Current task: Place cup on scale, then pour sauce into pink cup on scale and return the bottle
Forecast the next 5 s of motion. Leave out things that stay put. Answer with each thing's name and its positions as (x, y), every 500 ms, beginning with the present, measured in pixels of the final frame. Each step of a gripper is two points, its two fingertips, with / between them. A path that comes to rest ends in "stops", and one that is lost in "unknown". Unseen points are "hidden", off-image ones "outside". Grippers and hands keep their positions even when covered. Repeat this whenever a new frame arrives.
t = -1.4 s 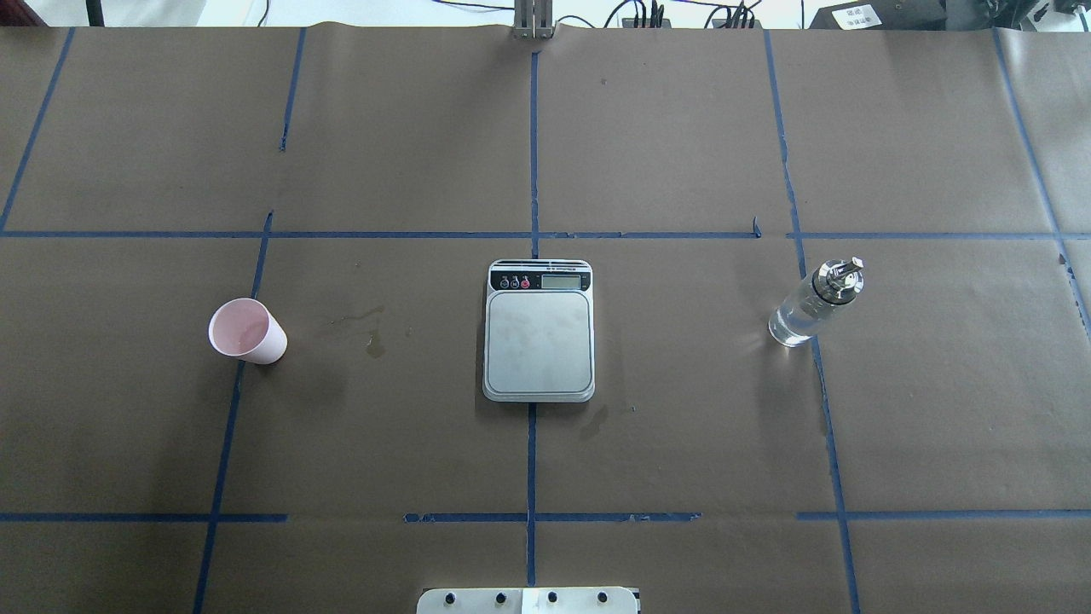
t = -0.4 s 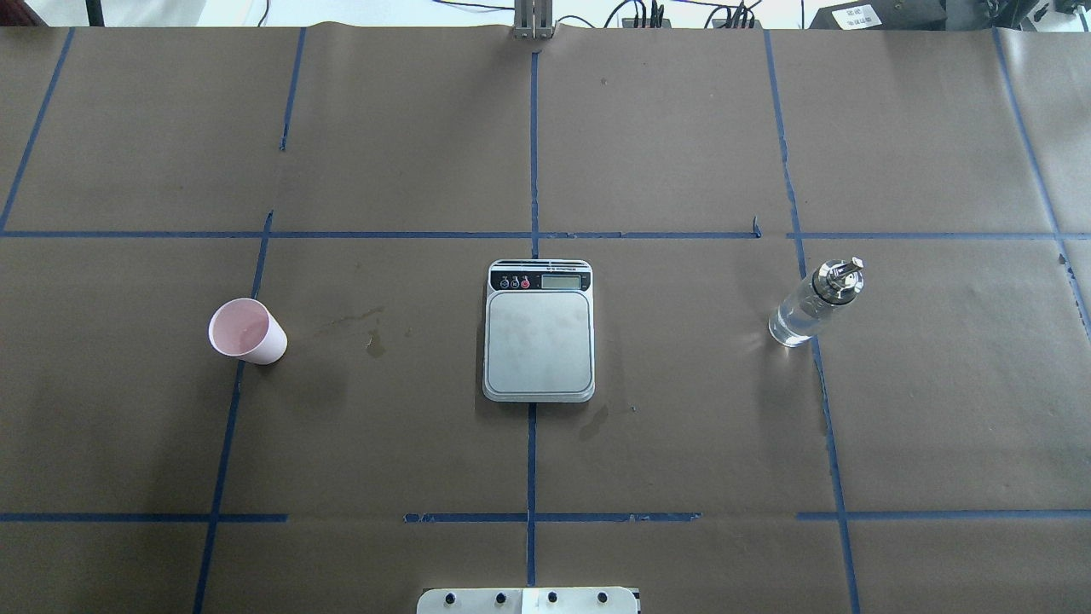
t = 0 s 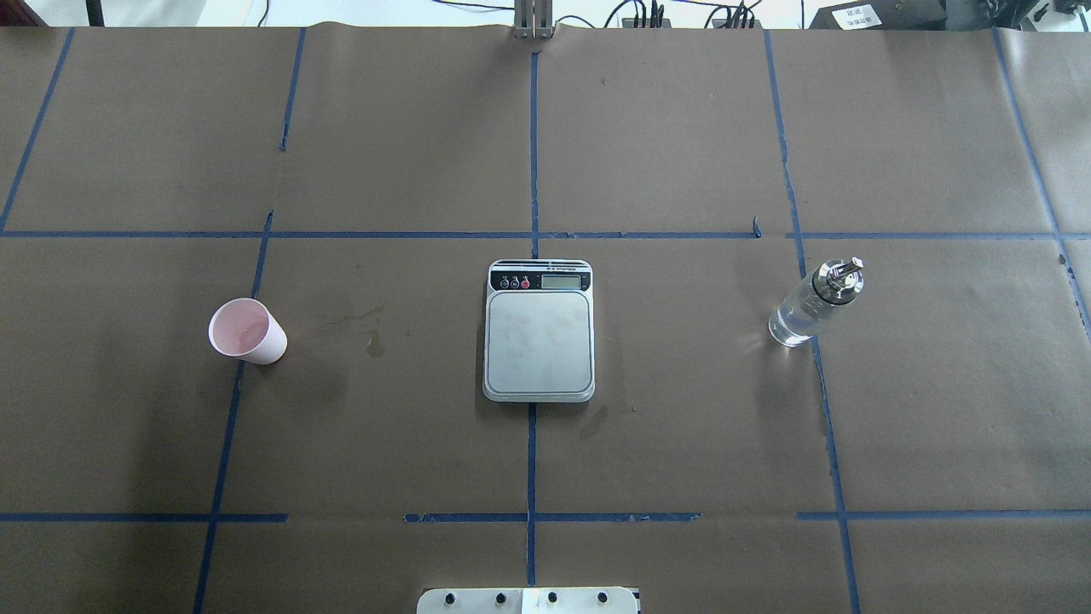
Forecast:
pink cup: (247, 331) (247, 331) (247, 331) (247, 331) (247, 331) (247, 331) (258, 325) (297, 307) (397, 281) (504, 275) (535, 296)
robot's left gripper: outside outside outside/(30, 219) (133, 271)/(187, 279) (173, 288)/(228, 293) (210, 314)/(255, 320) (236, 322)/(247, 324) (255, 312)/(257, 312) (381, 264)/(384, 264) (485, 270)/(487, 270) (512, 292)/(515, 292)

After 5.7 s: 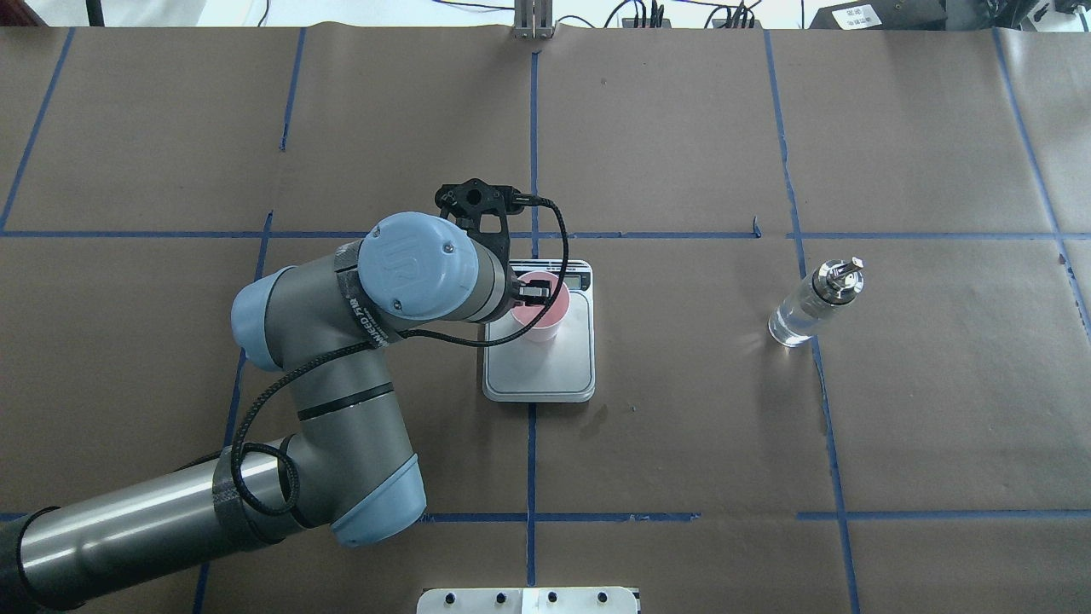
robot's left gripper: (500, 294)/(520, 295) (454, 263)/(519, 276) (286, 158)/(353, 189) outside/(34, 106) outside outside outside stops
robot's right gripper: outside outside (1085, 176)/outside (982, 191)/(1047, 194) (870, 257)/(942, 263) (831, 335)/(902, 336) (806, 369)/(870, 366) (799, 361)/(859, 356) (794, 351)/(855, 343) (786, 339)/(847, 329) (779, 320)/(841, 310)

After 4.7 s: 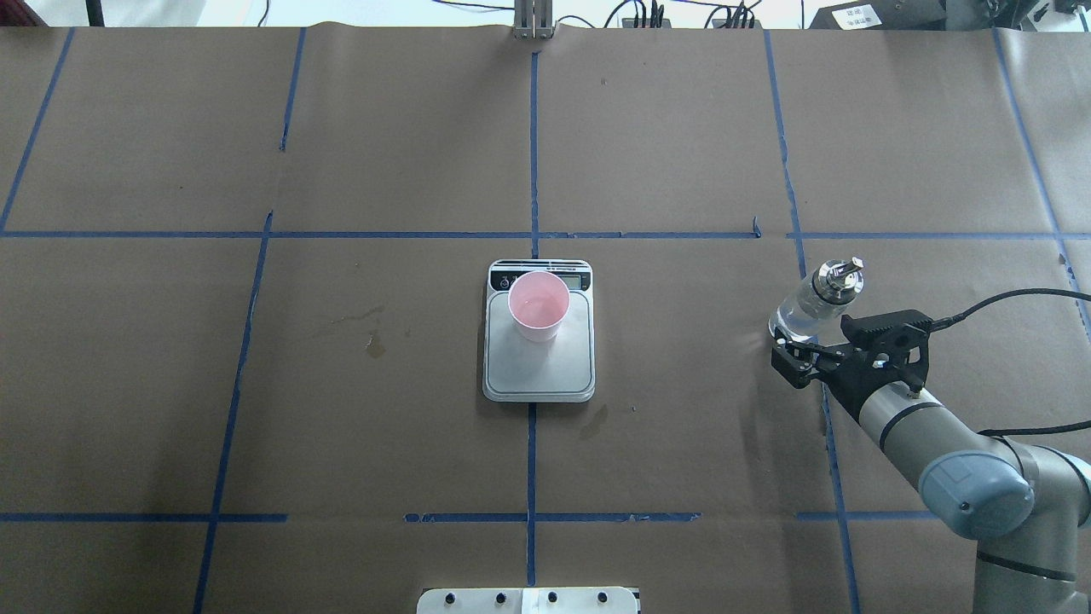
clear glass bottle with metal spout: (815, 304) (815, 304) (815, 304) (818, 298) (821, 288) (824, 267) (822, 244) (777, 228) (730, 226) (693, 236) (669, 238)
robot's right gripper: (779, 331)/(840, 320) (781, 313)/(843, 302) (774, 303)/(836, 293) (776, 301)/(836, 291) (786, 285)/(830, 278) (790, 260)/(836, 248) (791, 236)/(839, 218) (752, 227)/(798, 206) (701, 230)/(743, 203) (658, 247)/(687, 213) (666, 238)/(679, 203)

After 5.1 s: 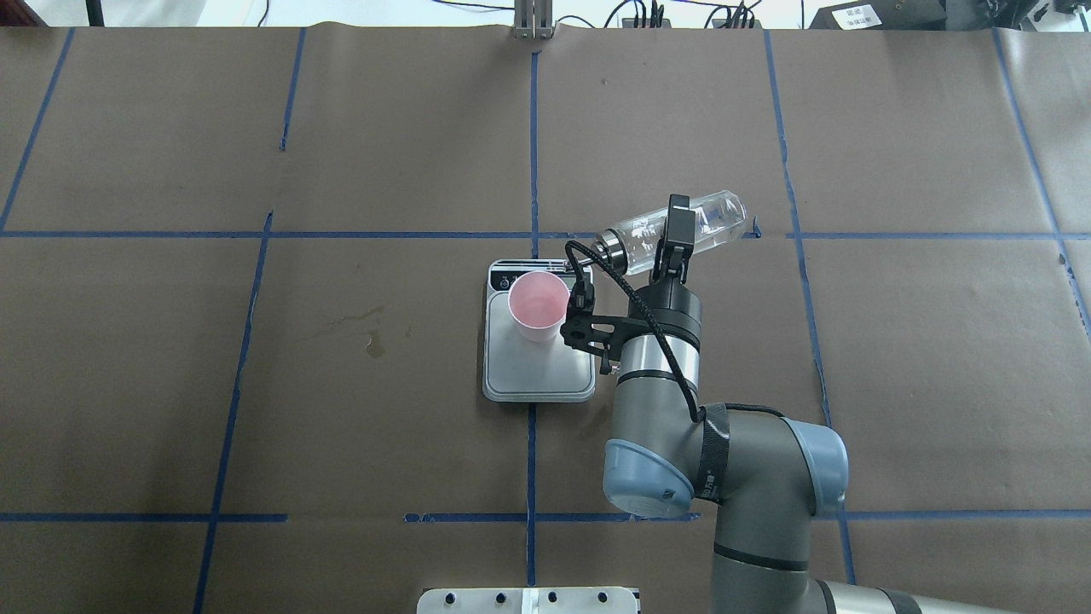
clear glass bottle with metal spout: (672, 232) (674, 218) (676, 204) (677, 200) (677, 200) (677, 200) (677, 200) (677, 200) (666, 210) (653, 222) (667, 234)
robot's right gripper: (669, 233)/(679, 198) (681, 210)/(684, 174) (681, 202)/(679, 165) (681, 200)/(678, 163) (681, 200)/(679, 164) (682, 200)/(680, 163) (682, 200)/(679, 163) (681, 200)/(680, 163) (664, 206)/(681, 170) (638, 230)/(676, 198) (627, 242)/(677, 226)

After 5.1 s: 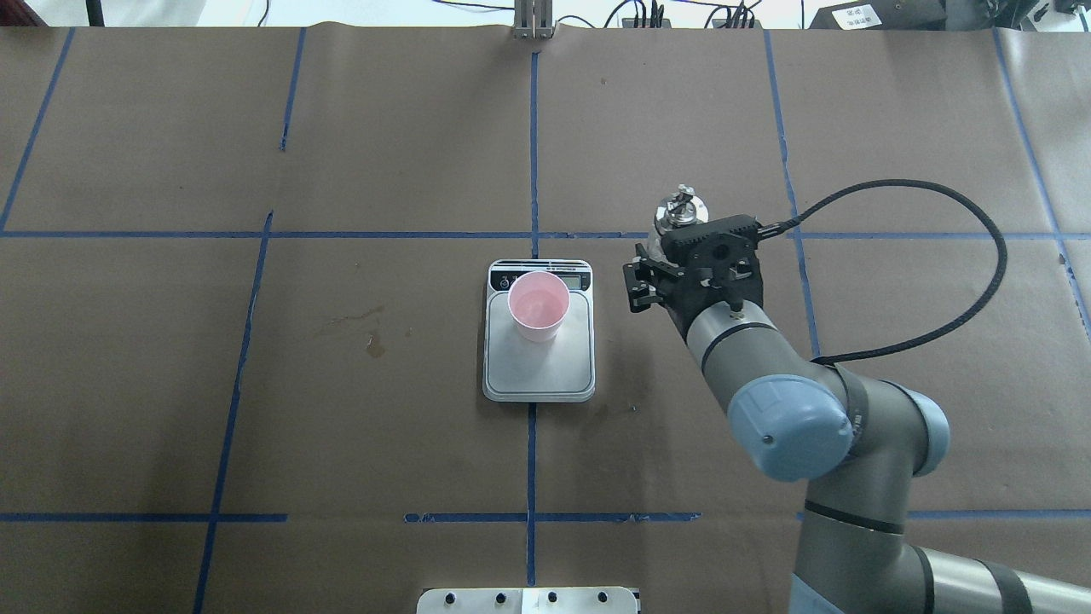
clear glass bottle with metal spout: (677, 237) (768, 264) (829, 285) (839, 289) (835, 293) (829, 297) (823, 302) stops
robot's right gripper: (642, 248)/(691, 236) (731, 267)/(778, 262) (790, 280)/(835, 276) (805, 283)/(850, 279) (795, 287)/(839, 283) (790, 291)/(834, 287) (787, 297)/(831, 293) (785, 301)/(829, 296) (782, 303)/(834, 297) (778, 306)/(841, 299) (769, 327)/(831, 318)

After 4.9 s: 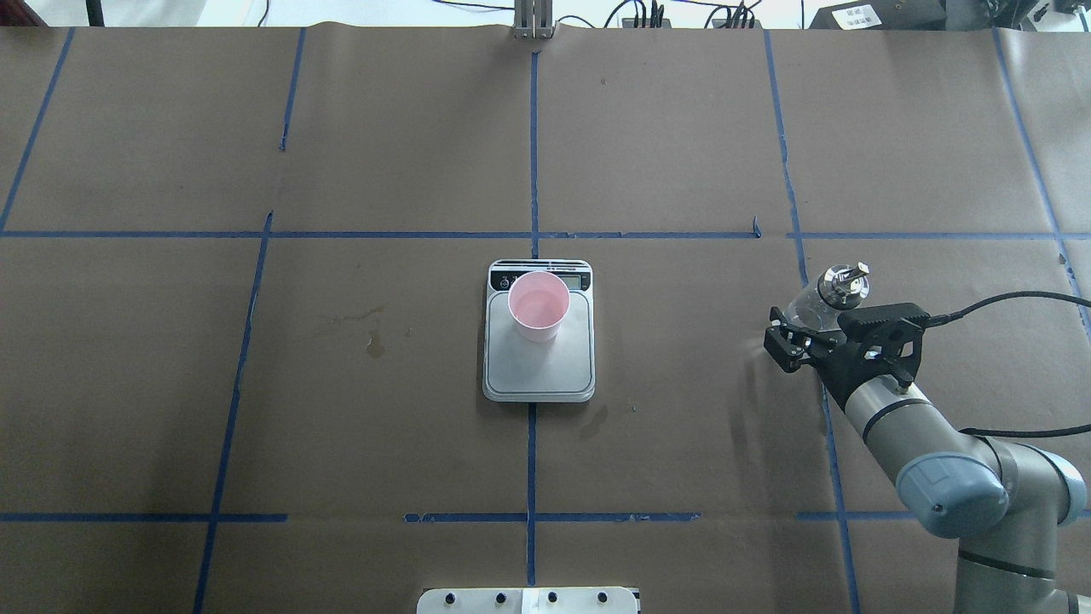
robot's right gripper: (771, 317)/(834, 310) (773, 345)/(835, 335) (819, 357)/(883, 345) (851, 364)/(915, 350) (936, 305)/(1001, 285) outside outside outside outside outside outside

